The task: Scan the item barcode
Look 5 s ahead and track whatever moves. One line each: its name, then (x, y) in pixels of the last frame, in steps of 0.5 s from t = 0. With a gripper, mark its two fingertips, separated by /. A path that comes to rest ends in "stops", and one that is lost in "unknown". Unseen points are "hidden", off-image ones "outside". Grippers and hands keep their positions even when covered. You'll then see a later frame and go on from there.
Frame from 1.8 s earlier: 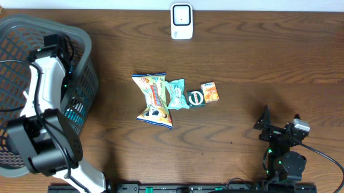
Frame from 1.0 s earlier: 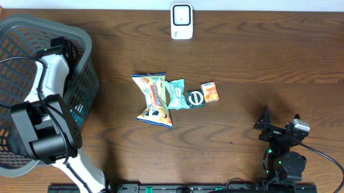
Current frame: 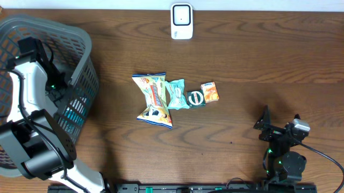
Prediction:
grey plastic basket: (45, 95) (48, 95) (52, 96) stops
teal mouthwash bottle: (71, 108) (69, 110) (67, 107) (67, 107) (66, 107) (65, 106) (56, 97) (67, 77) (165, 71) (224, 87) (228, 92)
robot's left gripper: (70, 101)/(56, 81) (85, 110)/(71, 92) (76, 122)/(65, 102) (71, 123)/(66, 102) (68, 124)/(64, 107) (59, 126)/(59, 112) (37, 109)/(37, 91) (52, 75)/(57, 58) (163, 64)/(177, 56) (221, 80)/(235, 79) (219, 83)/(233, 82)

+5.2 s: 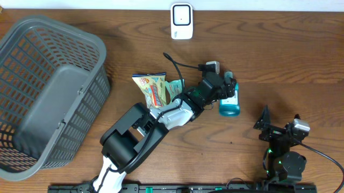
grey plastic basket: (53, 96) (53, 96) (53, 96) (47, 90) (42, 84) (40, 82) stops
robot's left gripper: (218, 83)/(235, 81) (193, 53)/(219, 55) (136, 68)/(165, 70) (84, 68)/(111, 60) (95, 47)/(125, 42) (46, 33)/(97, 42) outside/(52, 137) outside outside outside (72, 106)/(117, 121)

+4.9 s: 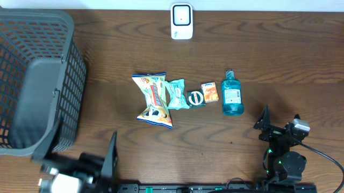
robot's left gripper: (63, 118)/(114, 133) (92, 97)/(124, 107) (96, 102)/(123, 106) (100, 109)/(125, 111) stops
robot's right gripper: (267, 106)/(295, 114) (267, 106)/(295, 114) (267, 106)/(295, 114) (267, 106)/(295, 114) (267, 106)/(295, 114) (265, 102)/(290, 108) (243, 91)/(266, 93) (210, 70)/(232, 73) (193, 88)/(211, 89) (197, 79)/(212, 83) (201, 84)/(210, 87)

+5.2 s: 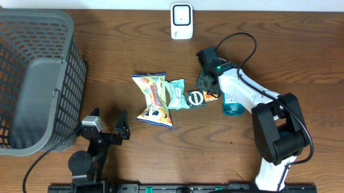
teal mouthwash bottle: (232, 93) (232, 93) (232, 93) (232, 93) (232, 93) (234, 95) (239, 98) stops
small orange pack: (210, 92) (214, 93) (215, 93) (215, 93) (215, 93) (215, 95) (215, 97) (215, 98) (213, 98) (210, 98) (199, 101)
robot's right gripper: (205, 85)/(210, 87) (215, 84)/(215, 84) (210, 83)/(217, 85) (221, 86)/(232, 90) (221, 79)/(229, 84) (217, 85)/(221, 88) (222, 89)/(229, 94) (219, 88)/(231, 95) (216, 95)/(217, 96) (210, 94)/(210, 94) (198, 97)/(198, 97)

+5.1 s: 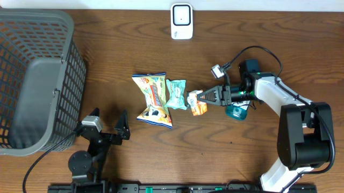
small orange pack: (197, 102) (190, 81) hidden hidden hidden hidden hidden hidden hidden hidden hidden
robot's right gripper: (197, 98)/(197, 98) (192, 81)/(192, 81) (187, 47)/(187, 47) (181, 12)/(181, 12) (185, 12)/(185, 12) (183, 9)/(183, 9) (183, 10)/(183, 10) (254, 11)/(254, 11) outside outside (338, 24)/outside

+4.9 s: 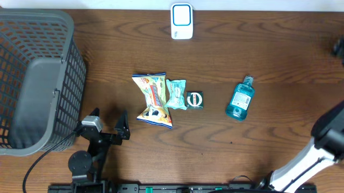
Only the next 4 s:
teal mouthwash bottle: (241, 99) (241, 99) (241, 99) (241, 99) (241, 99) (242, 101) (242, 104) (238, 108) (232, 112)
robot's right gripper: (342, 42)/outside (261, 34)/(286, 45) (225, 82)/(252, 90) (240, 80)/(261, 91) (234, 84)/(251, 91) (240, 89)/(248, 92) (238, 93)/(244, 95) (228, 100)/(235, 101) (222, 104)/(232, 102)

